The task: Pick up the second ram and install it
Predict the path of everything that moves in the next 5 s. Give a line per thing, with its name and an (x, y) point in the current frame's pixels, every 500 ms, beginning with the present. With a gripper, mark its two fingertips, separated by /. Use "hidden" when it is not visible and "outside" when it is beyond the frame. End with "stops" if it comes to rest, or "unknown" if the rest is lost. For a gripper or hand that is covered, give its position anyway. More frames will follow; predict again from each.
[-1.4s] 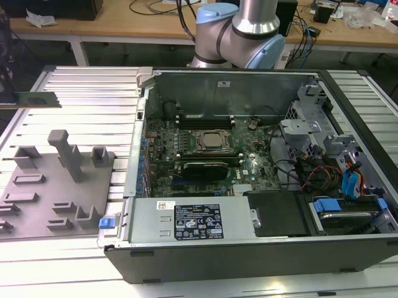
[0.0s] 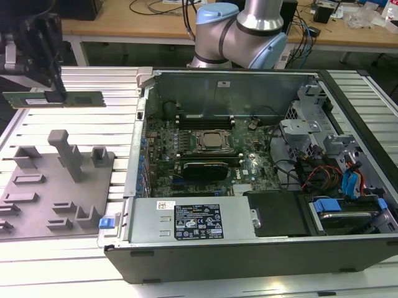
green RAM stick: (54, 99) (66, 99) (79, 99) (91, 99) (107, 99) (126, 99) (144, 99) (155, 98) (171, 97) (185, 96) (198, 95)
gripper: (57, 99)/(57, 101) (68, 99)/(68, 101) (84, 99)/(84, 100) (94, 98)/(94, 100) (109, 98)/(109, 100) (127, 98)/(127, 99) (146, 97)/(146, 98) (160, 96)/(160, 98) (178, 95)/(178, 97) (190, 94)/(190, 96) (203, 93)/(203, 94)

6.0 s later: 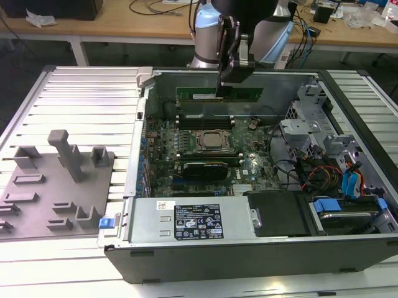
green RAM stick: (219, 94) (221, 95) (223, 96) (225, 97) (228, 98) (229, 101) (230, 103) (231, 106) (232, 109) (232, 111) (232, 113)
gripper: (220, 92)/(220, 93) (225, 92)/(226, 93) (229, 92)/(229, 93) (229, 92)/(229, 94) (230, 96)/(230, 97) (232, 99)/(233, 100) (233, 102)/(233, 103) (233, 104)/(234, 105) (234, 106)/(234, 107) (234, 109)/(235, 110) (235, 111)/(235, 112)

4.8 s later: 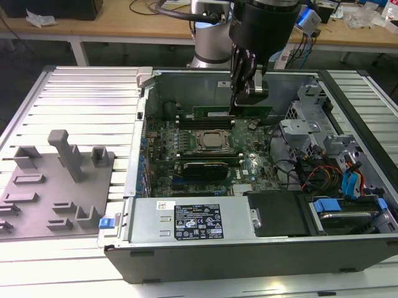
green RAM stick: (232, 112) (232, 115) (232, 117) (232, 120) (232, 122) (232, 125) (231, 127) (230, 125) (229, 123) (227, 122) (226, 121)
gripper: (235, 110)/(235, 112) (235, 113)/(235, 114) (235, 115)/(235, 116) (235, 118)/(235, 120) (234, 121)/(235, 122) (234, 122)/(234, 124) (233, 126)/(234, 127) (232, 123)/(232, 125) (229, 119)/(230, 121) stops

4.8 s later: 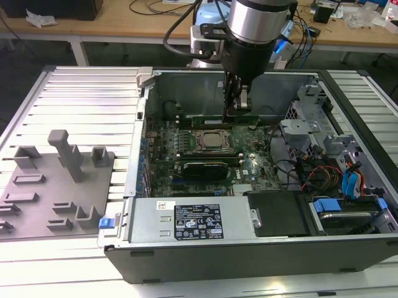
green RAM stick: (226, 121) (226, 121) (226, 121) (225, 122) (225, 124) (224, 127) (223, 130) (222, 132) (221, 134) (220, 136) (218, 138)
gripper: (227, 120)/(227, 121) (226, 120)/(226, 121) (226, 120)/(226, 121) (226, 120)/(226, 121) (225, 123)/(226, 124) (225, 125)/(225, 126) (224, 129)/(225, 130) (224, 131)/(224, 133) (223, 135)/(223, 136) (222, 136)/(222, 138) (221, 138)/(221, 139)

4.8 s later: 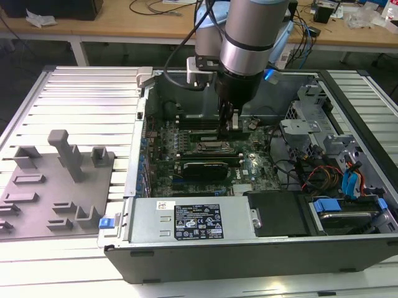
green RAM stick: (220, 137) (217, 140) (214, 142) (213, 145) (212, 148) (211, 150) (211, 151) stops
gripper: (221, 137)/(222, 138) (219, 139)/(219, 140) (215, 142)/(216, 143) (214, 146)/(215, 147) (214, 148)/(214, 149) (213, 150)/(213, 151) (213, 151)/(213, 153) stops

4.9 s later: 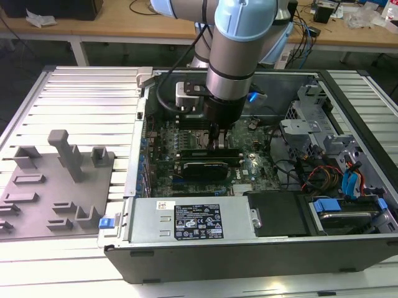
gripper: (211, 154)/(211, 155) (211, 150)/(212, 154) (212, 142)/(212, 143) (213, 140)/(213, 140) (213, 137)/(213, 137) (213, 134)/(213, 134) (213, 134)/(213, 134) (215, 135)/(215, 135) (227, 139)/(227, 140) (232, 137)/(232, 138) (234, 146)/(234, 146)

